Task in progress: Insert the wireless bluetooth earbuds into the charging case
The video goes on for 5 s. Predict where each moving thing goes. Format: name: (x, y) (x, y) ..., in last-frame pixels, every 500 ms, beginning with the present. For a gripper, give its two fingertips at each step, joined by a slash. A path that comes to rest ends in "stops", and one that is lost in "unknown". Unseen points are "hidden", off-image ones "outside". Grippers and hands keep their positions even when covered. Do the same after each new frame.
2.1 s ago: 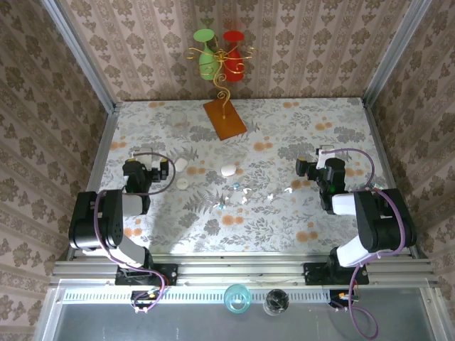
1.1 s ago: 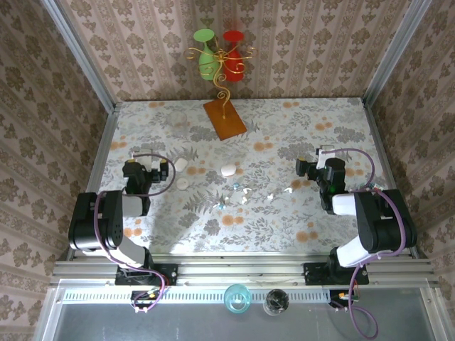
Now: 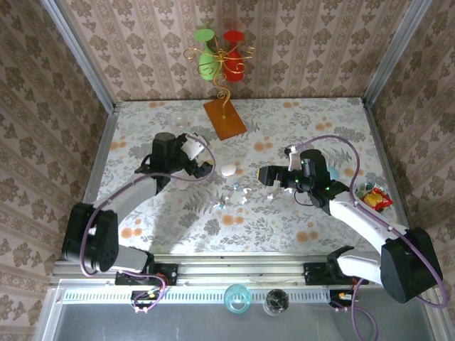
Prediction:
white charging case: (228, 170) hidden hidden hidden (229, 169) (237, 167) (247, 170) (247, 169) (246, 159) (244, 147) (238, 141)
robot's left gripper: (197, 141)/(213, 160) (220, 149)/(229, 168) (225, 162)/(230, 176) (225, 168)/(228, 177) (226, 165)/(229, 173) (236, 159)/(238, 169) (245, 164)/(246, 175) (246, 166)/(246, 178) (232, 149)/(240, 173) (230, 138)/(239, 164) (235, 134)/(241, 154)
robot's right gripper: (259, 171)/(278, 172) (262, 178)/(280, 184) (264, 180)/(282, 186) (265, 181)/(284, 187) (276, 176)/(293, 185) (262, 169)/(272, 180) (250, 164)/(255, 169) (251, 167)/(253, 169) (253, 157)/(253, 160) (250, 146)/(249, 150) (245, 139)/(244, 143)

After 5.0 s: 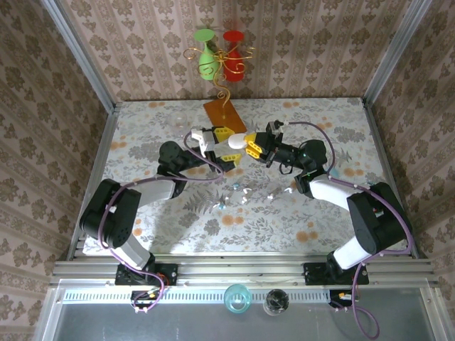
white charging case: (238, 141) (238, 140) (238, 140) (238, 146) (237, 156) (237, 166) (237, 166) (237, 166) stops
robot's left gripper: (235, 134)/(241, 154) (239, 137)/(242, 150) (240, 138)/(243, 149) (241, 140)/(243, 149) (238, 156)/(240, 164) (238, 164)/(239, 173) (239, 165)/(240, 174) (238, 168)/(239, 178) (238, 167)/(239, 177) (238, 167)/(239, 176) (239, 170)/(240, 180)
robot's right gripper: (245, 139)/(244, 143) (245, 139)/(244, 142) (245, 139)/(243, 143) (248, 133)/(244, 145) (255, 138)/(262, 141) (242, 177)/(254, 154) (241, 171)/(256, 150) (244, 155)/(262, 137) (240, 176)/(252, 152) (238, 173)/(251, 149) (240, 162)/(254, 143)

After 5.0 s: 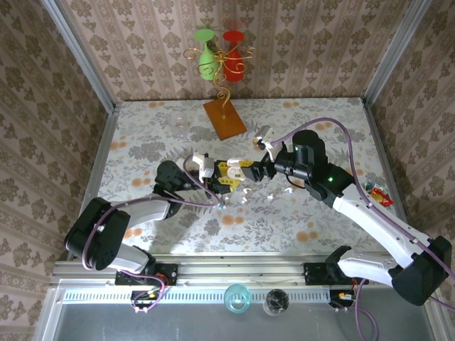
white charging case: (237, 170) (237, 174) (237, 173) (239, 171) (240, 169) (240, 167) (240, 167) (239, 165) (232, 159) (229, 158) (227, 158)
robot's left gripper: (239, 171)/(240, 180) (240, 175)/(240, 184) (241, 174)/(240, 184) (241, 173)/(241, 185) (242, 166)/(242, 183) (244, 166)/(243, 180) (244, 168)/(243, 178) (242, 166)/(243, 175) (234, 160)/(236, 169) (231, 159)/(233, 168) (229, 157)/(231, 167)
robot's right gripper: (240, 162)/(254, 143) (240, 166)/(247, 152) (239, 167)/(241, 162) (240, 166)/(241, 164) (242, 161)/(243, 159) (242, 160)/(243, 158) (241, 161)/(242, 159) (240, 165)/(248, 150) (267, 152)/(279, 146) (269, 168)/(284, 170) (270, 188)/(282, 191)

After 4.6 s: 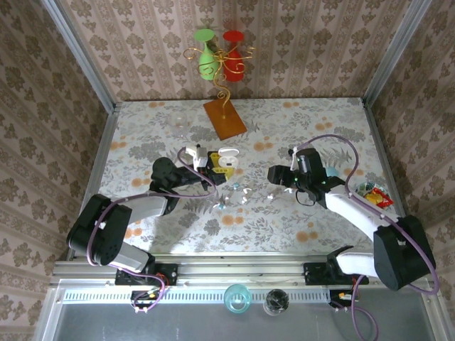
white charging case: (228, 158) (227, 158) (226, 157) (226, 157) (226, 158) (226, 158) (229, 158) (238, 162) (248, 166) (253, 168) (254, 168)
white earbud: (270, 197) (270, 197) (270, 197) (269, 196) (269, 196) (268, 197) (270, 191) (266, 183) (261, 175) (257, 172) (256, 172)
robot's left gripper: (231, 159)/(233, 168) (228, 157)/(231, 166) (228, 157)/(231, 166) (228, 157)/(231, 167) (228, 158)/(231, 167) (228, 158)/(231, 168) (230, 157)/(234, 166) (240, 163)/(245, 171) (252, 166)/(257, 175) (257, 168)/(262, 176) (257, 168)/(262, 177)
robot's right gripper: (270, 172)/(284, 174) (269, 190)/(280, 193) (268, 192)/(274, 194) (266, 188)/(272, 190) (268, 191)/(272, 192) (267, 193)/(271, 194) (270, 185)/(273, 186) (272, 173)/(275, 173) (264, 165)/(267, 166) (256, 167)/(259, 167) (256, 166)/(258, 166)

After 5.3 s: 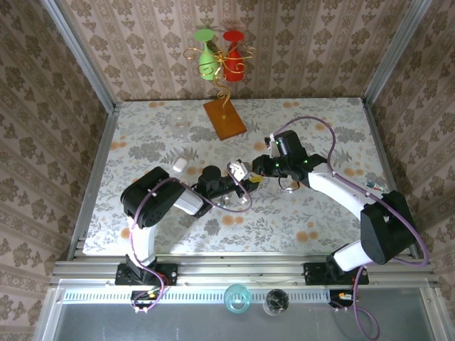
white charging case: (254, 168) (250, 168) (227, 161) (213, 156) (213, 156) (214, 156) (216, 158) (229, 171) (239, 177) stops
white earbud: (255, 173) (250, 172) (227, 164) (214, 159) (214, 159) (215, 160) (217, 162) (228, 173) (235, 180) stops
white earbud: (244, 200) (244, 200) (244, 200) (244, 200) (244, 200) (244, 201) (247, 197) (251, 180) (248, 179) (244, 180) (243, 180)
robot's left gripper: (257, 169)/(262, 177) (253, 169)/(258, 178) (227, 161)/(233, 169) (213, 156)/(220, 163) (213, 156)/(220, 164) (213, 157)/(221, 164) (216, 159)/(223, 167) (229, 173)/(234, 181) (239, 178)/(242, 187) stops
robot's right gripper: (253, 167)/(258, 167) (257, 167)/(266, 168) (261, 173)/(271, 174) (249, 191)/(257, 191) (243, 196)/(249, 197) (243, 197)/(247, 198) (247, 193)/(250, 193) (254, 171)/(257, 170) (247, 176)/(250, 174) (245, 178)/(247, 176) (243, 182)/(248, 177)

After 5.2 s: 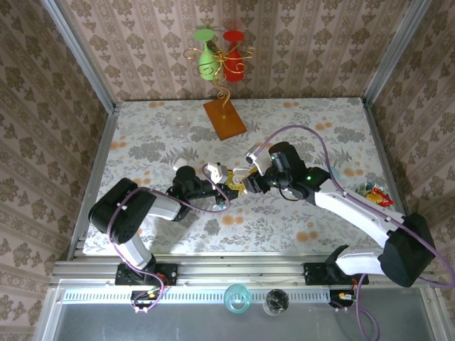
white charging case: (241, 177) (241, 178) (241, 179) (241, 174) (242, 170) (241, 162) (245, 160) (250, 159) (253, 157) (253, 154) (253, 151)
robot's left gripper: (242, 178)/(245, 186) (243, 178)/(245, 187) (242, 179)/(245, 189) (242, 171)/(246, 180) (242, 168)/(246, 178) (239, 158)/(244, 167) (238, 155)/(243, 164) (233, 153)/(242, 167) (211, 151)/(229, 171) (194, 161)/(214, 177) (176, 158)/(198, 169)
robot's right gripper: (244, 179)/(250, 173) (246, 160)/(257, 156) (243, 167)/(255, 160) (250, 161)/(261, 159) (245, 160)/(258, 163) (239, 160)/(245, 167) (238, 157)/(239, 161) (243, 156)/(244, 159) (255, 151)/(258, 154) (254, 147)/(258, 151) (259, 141)/(272, 149)

